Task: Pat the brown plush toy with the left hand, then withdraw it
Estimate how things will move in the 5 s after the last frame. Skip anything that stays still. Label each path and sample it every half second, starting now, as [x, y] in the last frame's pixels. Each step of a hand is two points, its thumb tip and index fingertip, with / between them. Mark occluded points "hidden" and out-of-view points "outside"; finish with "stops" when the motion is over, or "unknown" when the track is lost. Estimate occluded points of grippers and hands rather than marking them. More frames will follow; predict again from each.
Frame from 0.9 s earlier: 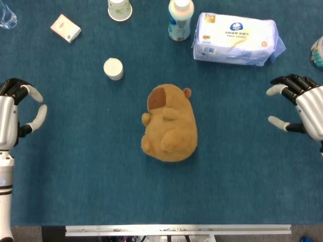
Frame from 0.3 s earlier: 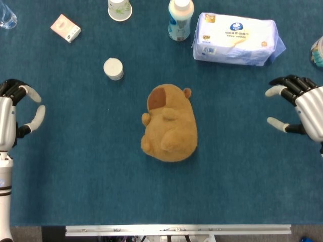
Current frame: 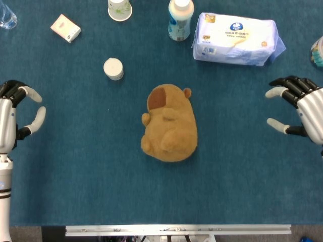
brown capybara plush toy: [170, 124] [170, 124] [170, 124] [170, 124] [170, 124] [170, 124] [171, 126] [170, 124] [167, 122] [160, 123] [160, 125]
left robot hand: [43, 107]/[40, 101] [68, 123]/[71, 104] [112, 129]/[133, 114] [137, 141]/[164, 119] [150, 146]/[179, 125] [152, 156]/[179, 138] [154, 162]/[180, 145] [151, 156]/[178, 137] [144, 152]/[170, 132] [101, 121]/[122, 93] [50, 98]/[68, 69]
right robot hand: [268, 120]/[266, 96] [275, 114]/[272, 90] [300, 104]/[299, 78] [315, 101]/[317, 73] outside outside outside outside outside outside outside

